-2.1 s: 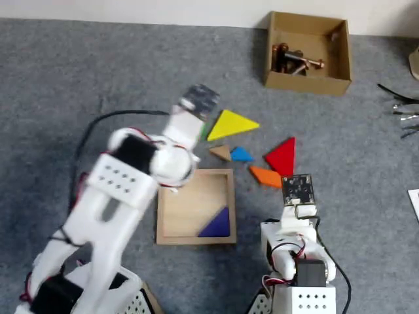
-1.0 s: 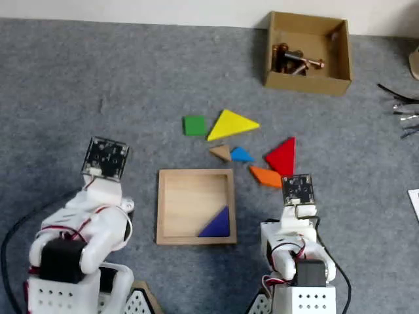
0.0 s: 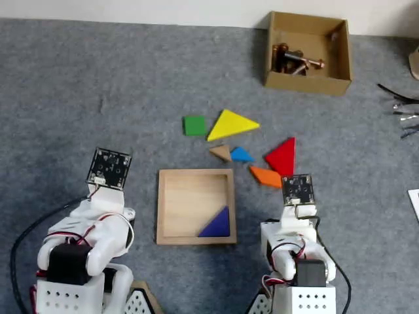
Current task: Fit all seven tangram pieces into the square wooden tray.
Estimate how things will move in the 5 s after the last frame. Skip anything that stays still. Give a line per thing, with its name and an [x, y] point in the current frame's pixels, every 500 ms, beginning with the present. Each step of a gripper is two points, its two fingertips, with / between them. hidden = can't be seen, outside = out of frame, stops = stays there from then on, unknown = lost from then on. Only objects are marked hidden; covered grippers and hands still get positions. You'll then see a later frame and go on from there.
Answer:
left gripper: [108, 196]/[115, 197] [104, 200]/[111, 201] [101, 205]/[107, 205] [105, 205]/[112, 205] [111, 204]/[118, 205] stops
right gripper: [287, 212]/[293, 211] [287, 212]/[293, 211] [287, 212]/[293, 211] [287, 212]/[293, 211] [287, 212]/[293, 211] [287, 212]/[293, 211] [297, 202]/[304, 202] [308, 193]/[315, 193] [304, 203]/[310, 203] [311, 189]/[317, 188] [304, 164]/[311, 163]

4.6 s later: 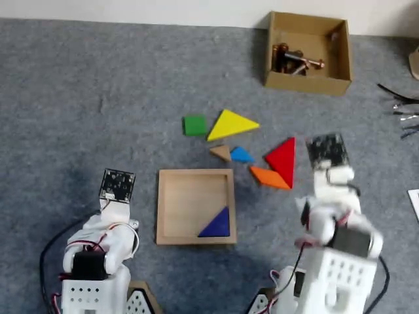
right gripper: [313, 184]/[319, 184] [302, 159]/[308, 158] [291, 134]/[297, 133] [276, 129]/[283, 127] [261, 125]/[269, 123] [258, 126]/[269, 123] [264, 132]/[278, 129] [269, 138]/[288, 134] [275, 150]/[297, 146] [278, 160]/[300, 155] [278, 165]/[300, 157]

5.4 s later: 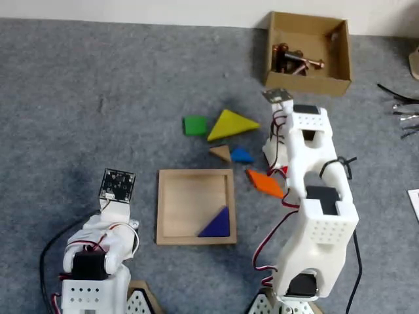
large red triangle: [289, 158] [291, 158] hidden [295, 156] [297, 156] [299, 157] [300, 158] [300, 157] [301, 156] [302, 153] [303, 151]
right gripper: [278, 166]/[300, 158] [280, 161]/[301, 153] [268, 158]/[289, 149] [277, 157]/[298, 148] [282, 157]/[303, 148] [288, 160]/[309, 151] [291, 162]/[312, 152] [292, 161]/[313, 152] [293, 161]/[313, 152] [295, 161]/[314, 151] [298, 161]/[316, 149]

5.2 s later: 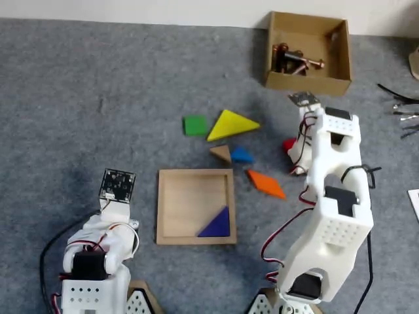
large red triangle: [304, 150] [304, 149] [304, 148] [305, 146] [304, 138] [292, 127] [286, 122] [286, 121] [286, 121] hidden hidden
right gripper: [299, 161]/[317, 148] [301, 159]/[319, 147] [303, 156]/[321, 145] [301, 150]/[318, 140] [298, 138]/[314, 131] [288, 136]/[303, 128] [283, 134]/[298, 125] [281, 131]/[298, 122] [280, 128]/[297, 119] [275, 136]/[293, 127] [271, 143]/[290, 134]

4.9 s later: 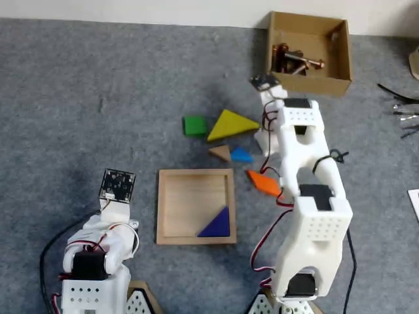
large red triangle: hidden hidden [287, 129] [284, 132] hidden [282, 153] [282, 164] [282, 170] stops
right gripper: [271, 145]/[289, 135] [273, 135]/[291, 126] [278, 132]/[297, 122] [276, 135]/[294, 125] [275, 143]/[292, 132] [272, 160]/[289, 147] [268, 170]/[290, 157] [264, 170]/[290, 157] [265, 157]/[287, 142] [271, 173]/[288, 151] [277, 188]/[289, 162]

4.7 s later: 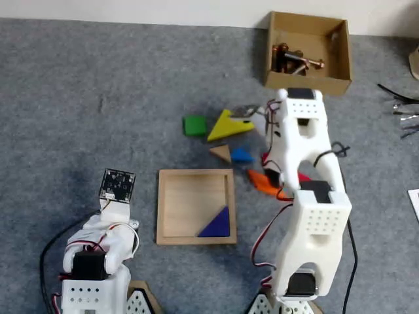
large red triangle: [281, 171] [282, 173] [279, 173] [276, 173] [271, 175] [254, 177] [253, 173] [253, 167] [253, 167] hidden hidden
small light blue triangle: [241, 155] [241, 155] [241, 155] [241, 155] [241, 155] [230, 159] [227, 161] stops
right gripper: [274, 186]/[289, 161] [278, 190]/[289, 164] [274, 190]/[284, 164] [273, 190]/[282, 164] [268, 190]/[276, 165] [256, 190]/[263, 167] [255, 185]/[262, 164] [254, 179]/[263, 160] [250, 185]/[259, 167] [245, 190]/[254, 173] [245, 190]/[254, 174]

